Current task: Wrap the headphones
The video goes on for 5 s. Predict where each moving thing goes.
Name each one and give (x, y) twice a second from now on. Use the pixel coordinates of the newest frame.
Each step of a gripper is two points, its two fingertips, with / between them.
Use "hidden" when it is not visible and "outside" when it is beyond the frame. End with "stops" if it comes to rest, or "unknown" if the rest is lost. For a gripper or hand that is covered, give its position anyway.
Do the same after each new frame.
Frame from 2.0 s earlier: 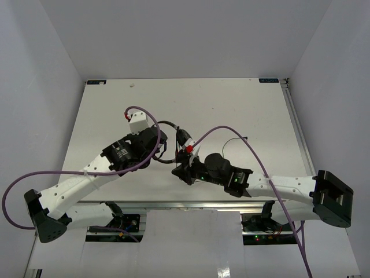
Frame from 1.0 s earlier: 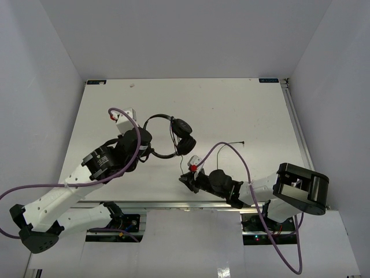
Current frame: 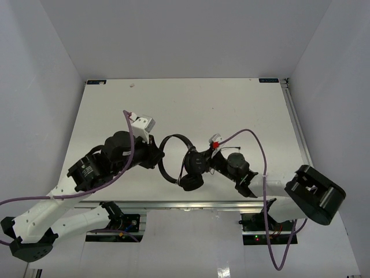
black wired headphones: (185, 164) (186, 169) (183, 166) (180, 162) (180, 154) (184, 140) (183, 136) (182, 135) (180, 135) (177, 133) (176, 132)
robot's left gripper: (163, 153)/(164, 154) (165, 159)/(166, 159) (162, 154)/(163, 155) (157, 150)/(158, 150) (156, 150)/(157, 150) (159, 142)/(161, 141) (158, 139)/(159, 139) (157, 140)/(159, 139) (155, 140)/(156, 140) (153, 137)/(154, 137) (151, 136)/(153, 136)
robot's right gripper: (193, 154)/(193, 154) (197, 135)/(197, 135) (198, 138)/(198, 138) (188, 147)/(188, 147) (176, 161)/(176, 161) (176, 171)/(176, 170) (178, 172)/(178, 172) (178, 166)/(179, 165) (178, 163)/(179, 162) (178, 172)/(178, 172) (178, 174)/(179, 174)

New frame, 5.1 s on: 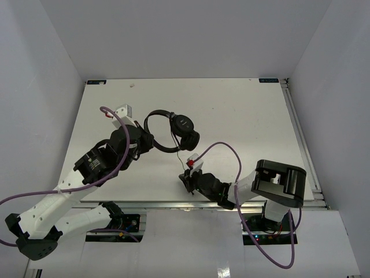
black wired headphones: (176, 132) (179, 142) (185, 159) (183, 158) (181, 157) (180, 156) (181, 152) (182, 148) (182, 142) stops
robot's left gripper: (151, 136)/(152, 135) (156, 140)/(158, 140) (161, 151)/(162, 151) (160, 152)/(161, 152) (156, 148)/(157, 148) (156, 147)/(157, 147) (157, 147)/(158, 148) (157, 145)/(158, 145) stops
robot's right gripper: (179, 175)/(179, 175) (189, 171)/(189, 171) (202, 145)/(202, 145) (201, 128)/(201, 128) (198, 132)/(198, 132) (194, 137)/(194, 137) (184, 150)/(184, 150) (181, 149)/(182, 148) (181, 147)/(183, 147) (182, 146)/(184, 144) (179, 148)/(183, 146)

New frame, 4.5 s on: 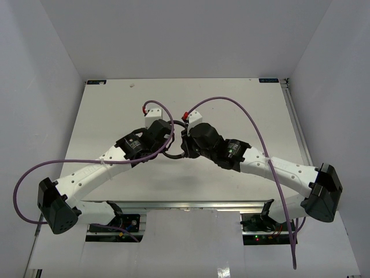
robot's right gripper: (182, 146)/(184, 144) (180, 148)/(183, 146) (178, 149)/(182, 147) (180, 149)/(184, 147) (181, 150)/(187, 146) (182, 150)/(189, 146) (185, 149)/(189, 147) (186, 150)/(186, 150) (182, 153)/(182, 153) (182, 153)/(185, 151) (185, 153)/(192, 149)

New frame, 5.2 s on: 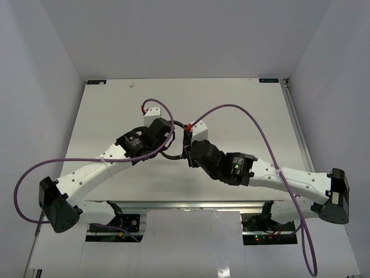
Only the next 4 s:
black wired headphones: (182, 142) (186, 143) (202, 142) (217, 136) (221, 134) stops
robot's left gripper: (157, 142)/(158, 142) (158, 142)/(160, 142) (183, 140)/(184, 140) (201, 130)/(202, 130) (203, 131)/(204, 132) (203, 130)/(205, 131) (202, 129)/(207, 130) (192, 128)/(208, 131) (162, 122)/(181, 124)
robot's right gripper: (186, 152)/(193, 148) (192, 151)/(200, 147) (213, 150)/(222, 146) (220, 149)/(230, 146) (222, 148)/(232, 146) (224, 148)/(234, 145) (225, 148)/(235, 145) (223, 149)/(233, 146) (211, 152)/(224, 147)

